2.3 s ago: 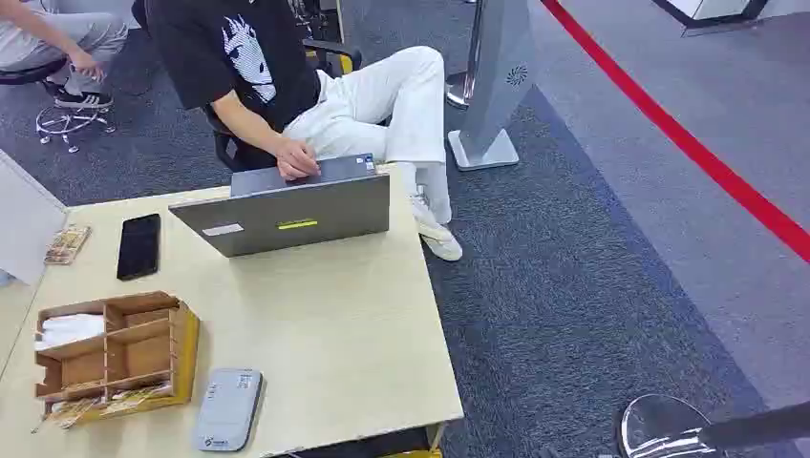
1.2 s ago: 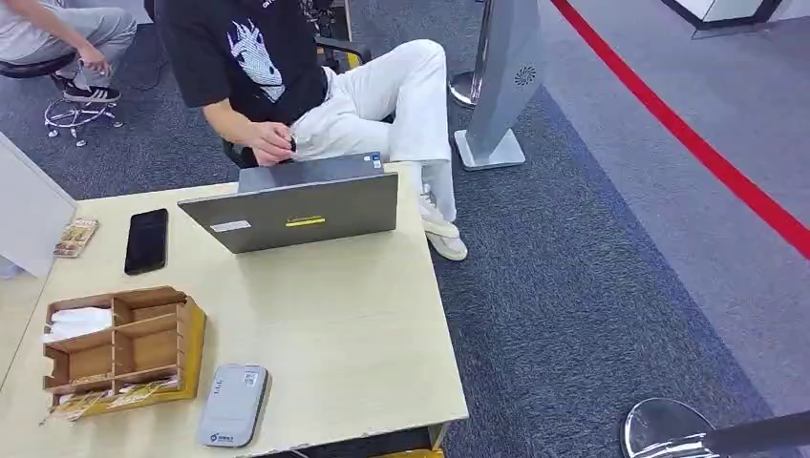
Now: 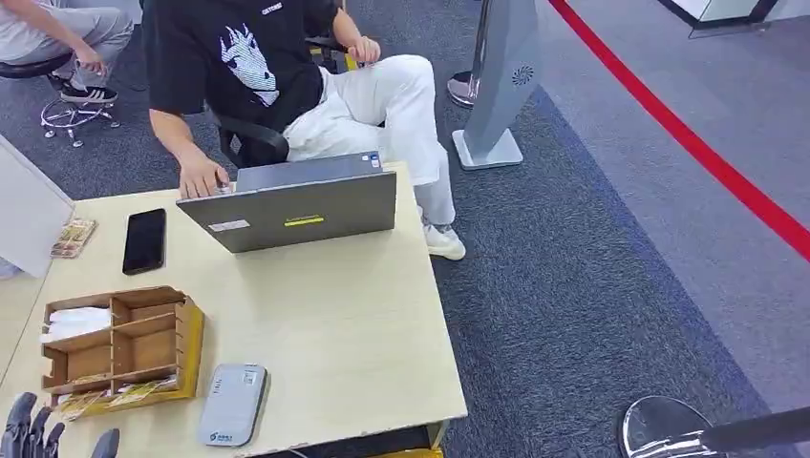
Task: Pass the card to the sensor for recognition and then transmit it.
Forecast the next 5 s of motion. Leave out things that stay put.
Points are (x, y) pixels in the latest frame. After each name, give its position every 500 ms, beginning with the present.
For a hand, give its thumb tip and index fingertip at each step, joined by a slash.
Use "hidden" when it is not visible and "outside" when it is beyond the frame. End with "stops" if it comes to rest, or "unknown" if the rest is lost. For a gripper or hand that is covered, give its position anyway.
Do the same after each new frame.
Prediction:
white printed card: (225, 190) (180, 212) (136, 234) (114, 235) (116, 249) (149, 322) (187, 366) (215, 387) (184, 335) (133, 271) (127, 235)
yellow patterned card: (137, 396) (137, 396) (137, 396) (137, 396) (137, 396) (137, 393) (125, 400) stops
grey robot hand: (113, 431)/(61, 425) (118, 361)/(73, 324) (122, 290)/(85, 223) (123, 242)/(109, 194) (118, 249)/(112, 238) (152, 320)/(146, 313) (191, 365)/(186, 357) (219, 388)/(216, 377) (188, 336)/(184, 326) (138, 272)/(133, 263) (110, 274)/(90, 238)
human hand on the left: (228, 181)/(214, 195) (192, 198)/(178, 209) (156, 216)/(142, 224) (127, 221)/(115, 227) (141, 199)/(154, 211) (130, 267)/(117, 284) (124, 294)/(100, 309) (117, 279)/(97, 292) (125, 259)/(111, 269) (126, 241)/(122, 251) (128, 227)/(136, 237)
human hand on the right: (352, 54)/(361, 62) (368, 55)/(379, 60) (384, 56)/(397, 58) (389, 58)/(402, 58) (388, 57)/(401, 58) (386, 58)/(400, 57) stops

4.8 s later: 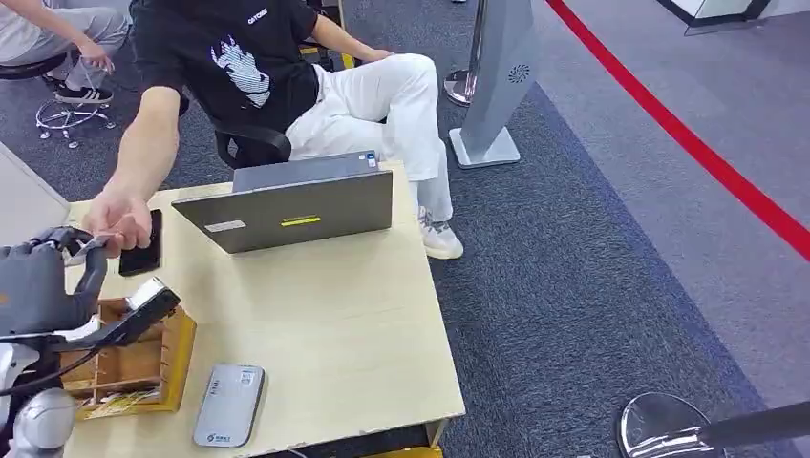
white printed card: (91, 247) (181, 218) hidden hidden hidden hidden hidden hidden hidden hidden hidden
yellow patterned card: (121, 402) (121, 402) (121, 402) (121, 402) (121, 402) (121, 402) (121, 402) (121, 401) (100, 371) (67, 323) (38, 258)
grey robot hand: (97, 248)/(91, 240) (129, 312)/(87, 235) (158, 401)/(171, 320) (146, 411)/(149, 331) (137, 418)/(131, 339) (136, 416)/(125, 337) (126, 422)/(113, 342) (114, 415)/(110, 375) (97, 377)/(98, 365) (75, 325)/(76, 315) (35, 265)/(36, 255)
human hand on the left: (101, 237)/(111, 251) (167, 214)/(173, 218) (206, 239)/(209, 249) (210, 240)/(208, 251) (213, 240)/(208, 253) (213, 240)/(208, 253) (213, 240)/(208, 253) (147, 280)/(130, 289) (99, 298)/(76, 308) (91, 285)/(73, 298) (64, 224)/(52, 248)

